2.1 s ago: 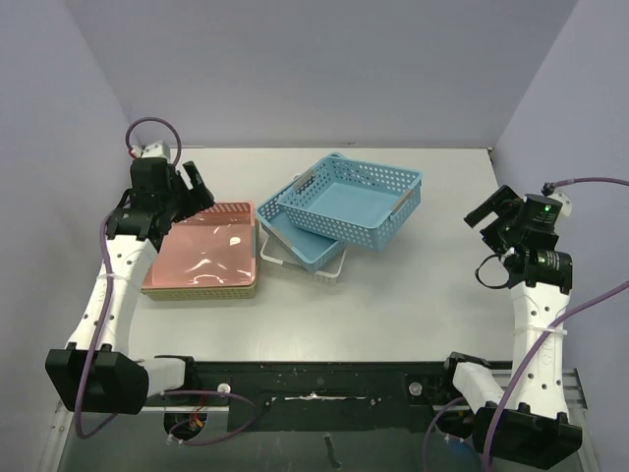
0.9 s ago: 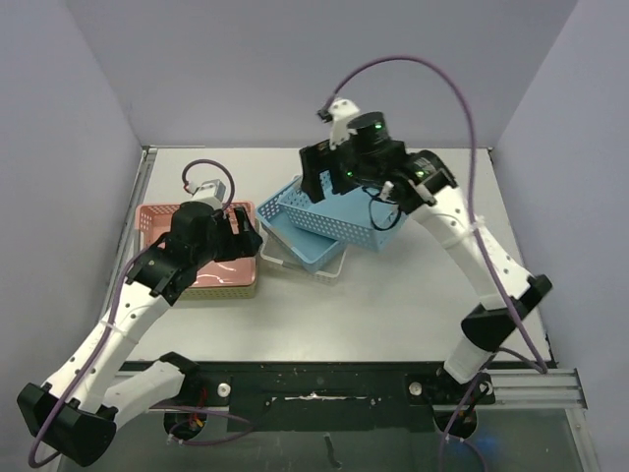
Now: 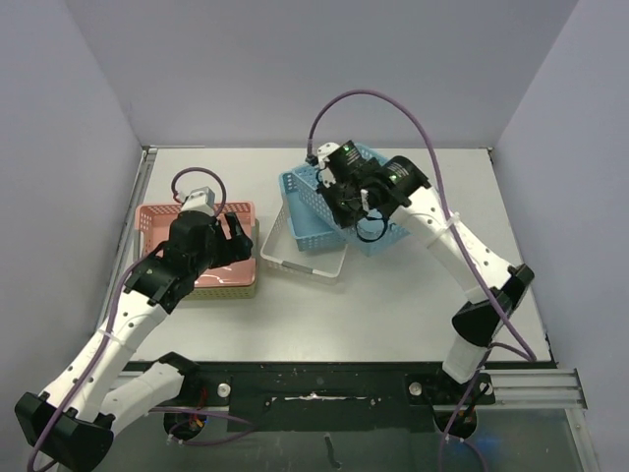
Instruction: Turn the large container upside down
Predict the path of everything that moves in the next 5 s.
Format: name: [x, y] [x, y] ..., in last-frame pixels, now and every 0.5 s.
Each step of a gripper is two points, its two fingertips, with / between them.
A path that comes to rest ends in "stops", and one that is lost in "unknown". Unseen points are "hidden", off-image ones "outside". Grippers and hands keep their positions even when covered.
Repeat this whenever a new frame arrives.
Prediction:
large blue perforated basket: [358, 199] [510, 197] [440, 229] [413, 216] [407, 220] [424, 231] [446, 249] [446, 249] [449, 240] [457, 208] [458, 206]
robot's left gripper: [225, 247]/[251, 242] [250, 241]/[275, 239] [264, 233]/[287, 232] [264, 232]/[288, 231] [264, 232]/[288, 231] [263, 232]/[287, 232] [261, 231]/[286, 231] [256, 226]/[282, 225] [259, 226]/[285, 226] [263, 234]/[289, 235] [260, 235]/[286, 237]
robot's right gripper: [339, 220]/[340, 219] [470, 196]/[471, 196] [438, 213]/[439, 214] [419, 205]/[419, 205] [414, 211]/[414, 211] [455, 222]/[452, 240] [482, 222]/[503, 249] [401, 267]/[427, 288] [418, 262]/[442, 285] [415, 186]/[443, 202] [366, 184]/[397, 194]

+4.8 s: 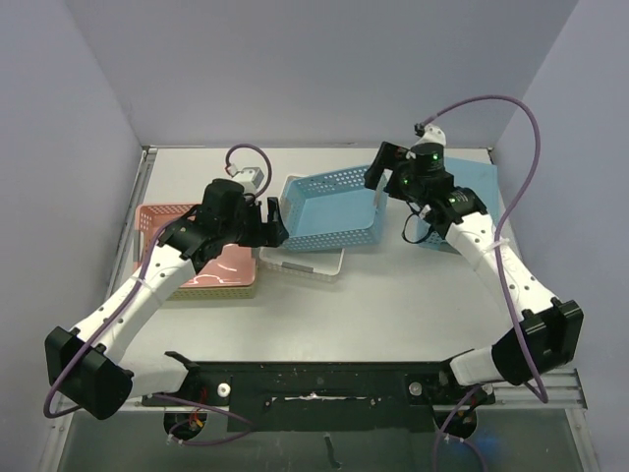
shallower blue perforated basket: [333, 208] [334, 208] [368, 209] [404, 232] [428, 287] [435, 295] stops
white perforated basket: [311, 228] [311, 228] [311, 228] [311, 228] [311, 228] [316, 227] [354, 217] [358, 204] [342, 198] [326, 196] [309, 194]
robot's left gripper: [262, 233]/[288, 235] [259, 236]/[285, 238] [259, 226]/[285, 229] [267, 222]/[293, 226] [312, 227]/[337, 234] [344, 235]/[363, 243] [375, 224]/[375, 224] [365, 183]/[365, 183] [345, 184]/[345, 184] [302, 175]/[307, 169] [269, 168]/[290, 163]
robot's right gripper: [368, 174]/[400, 184] [377, 200]/[394, 204] [407, 206]/[410, 207] [457, 245]/[460, 248] [477, 295]/[485, 303] [481, 276]/[509, 304] [483, 268]/[511, 296] [482, 263]/[509, 290] [434, 266]/[467, 283] [398, 284]/[429, 293] [381, 310]/[403, 313]

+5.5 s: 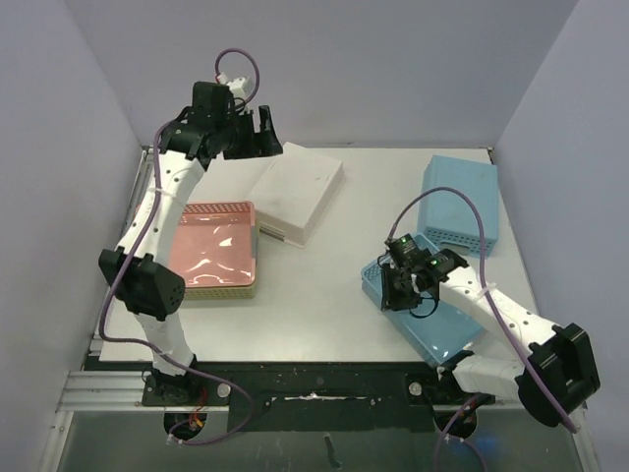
shallower blue perforated basket: [429, 299] [375, 280] [319, 260] [324, 278] [364, 289] [389, 296] [389, 296] [388, 296] [374, 289] [358, 275] [360, 247]
robot's left gripper: [256, 151]/[281, 149] [248, 152]/[274, 152] [223, 142]/[252, 140] [226, 145]/[254, 143] [242, 177]/[269, 177] [273, 244]/[300, 249] [267, 228]/[294, 229] [273, 231]/[299, 233] [272, 238]/[298, 240] [286, 268]/[310, 274] [236, 238]/[262, 233]
robot's right gripper: [385, 309]/[390, 308] [350, 272]/[351, 272] [308, 227]/[308, 228] [348, 249]/[348, 250] [406, 237]/[428, 256] [355, 290]/[385, 292] [361, 337]/[399, 344] [412, 281]/[443, 304] [377, 282]/[405, 299] [331, 265]/[363, 267] [299, 338]/[329, 322]

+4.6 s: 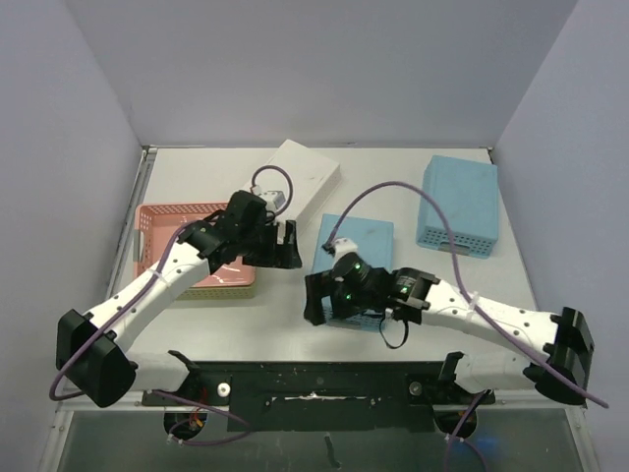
shallower blue perforated basket: [353, 271] [363, 237] [374, 200] [376, 192] stops
pink perforated basket: [196, 246] [196, 246] [196, 246] [195, 219] [191, 181] [321, 211] [372, 233] [386, 270] [377, 284] [388, 293] [393, 297]
olive green perforated basket: [198, 256] [198, 256] [198, 256] [204, 249] [210, 241] stops
robot's left gripper: [275, 262]/[301, 264] [226, 233]/[253, 228] [233, 238]/[259, 234] [255, 247]/[257, 247] [246, 190]/[247, 191] [333, 219]/[334, 219] [363, 239]/[363, 238] [373, 262]/[373, 261] [345, 268]/[344, 262] [336, 258]/[350, 252] [294, 252]/[316, 258]
robot's right gripper: [307, 313]/[339, 304] [309, 317]/[340, 306] [335, 223]/[366, 223] [353, 246]/[387, 247] [415, 220]/[453, 229] [490, 191]/[532, 208] [493, 197]/[534, 217] [490, 200]/[530, 220] [479, 210]/[517, 229] [471, 213]/[508, 232] [441, 212]/[476, 227]

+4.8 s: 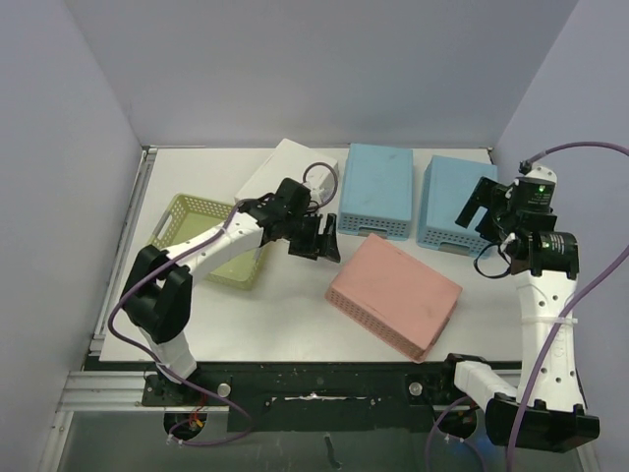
pink perforated basket: [394, 297] [393, 297] [404, 302] [413, 306] [415, 306] [432, 307] [453, 309] stops
olive green perforated basket: [210, 241] [210, 241] [210, 241] [211, 241] [227, 224] [261, 203] [298, 213] [326, 232] [330, 264] [316, 267] [296, 275]
robot's left gripper: [320, 257]/[339, 259] [244, 220]/[269, 221] [225, 238]/[249, 237] [253, 245]/[272, 249] [266, 248]/[267, 248] [289, 193]/[290, 193] [305, 206]/[306, 206] [317, 215]/[317, 214] [325, 247]/[325, 247] [281, 249]/[278, 234] [221, 231]/[236, 219]
robot's right gripper: [463, 215]/[500, 232] [345, 241]/[378, 244] [305, 269]/[336, 265] [324, 261]/[357, 260] [334, 255]/[367, 255] [352, 281]/[385, 281] [377, 246]/[413, 251] [415, 219]/[450, 232] [414, 221]/[449, 234] [411, 225]/[445, 237] [387, 235]/[420, 245]

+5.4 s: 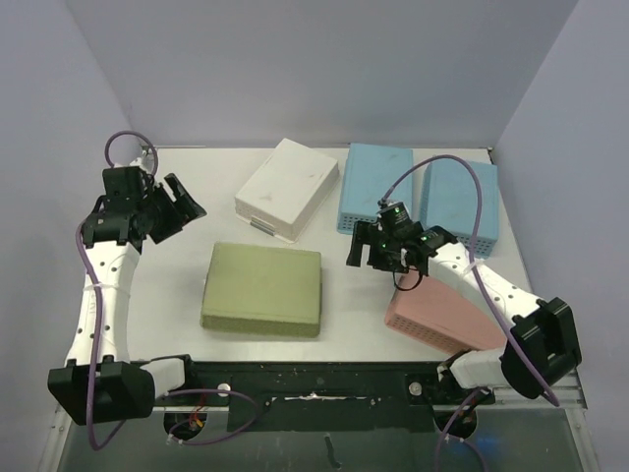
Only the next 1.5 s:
olive green perforated basket: [262, 289] [236, 286] [197, 280] [197, 280]
robot's left gripper: [184, 226]/[204, 212] [187, 222]/[208, 209] [189, 220]/[210, 209] [278, 232]/[301, 236]
robot's right gripper: [348, 263]/[380, 268] [298, 289]/[329, 288] [308, 241]/[339, 243] [427, 216]/[460, 236]

